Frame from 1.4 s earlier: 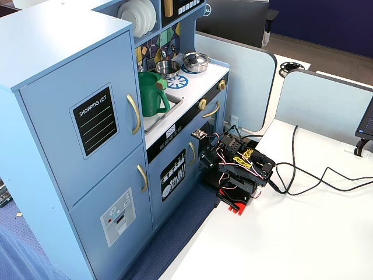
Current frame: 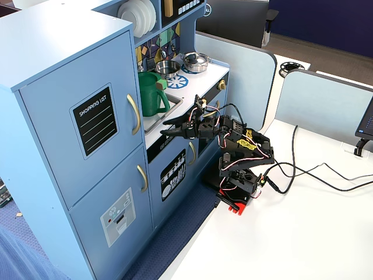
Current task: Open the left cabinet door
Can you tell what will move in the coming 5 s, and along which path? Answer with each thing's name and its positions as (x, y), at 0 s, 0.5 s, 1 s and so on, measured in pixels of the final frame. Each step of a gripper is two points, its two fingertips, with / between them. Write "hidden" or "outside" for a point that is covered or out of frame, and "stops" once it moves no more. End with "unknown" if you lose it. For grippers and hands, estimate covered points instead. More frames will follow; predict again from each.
blue cabinet door with shopping list: (90, 116) (90, 116) (90, 116) (90, 116) (99, 121) (101, 123) (101, 123) (101, 123) (110, 135) stops
black robot gripper: (163, 123)/(160, 132) (155, 111)/(151, 125) (145, 114)/(143, 131) (131, 119)/(132, 136) (139, 131)/(142, 148) (156, 122)/(157, 138) (175, 108)/(174, 122) (154, 111)/(152, 125) (149, 133)/(153, 150) (166, 144)/(169, 157) (183, 156)/(185, 163)

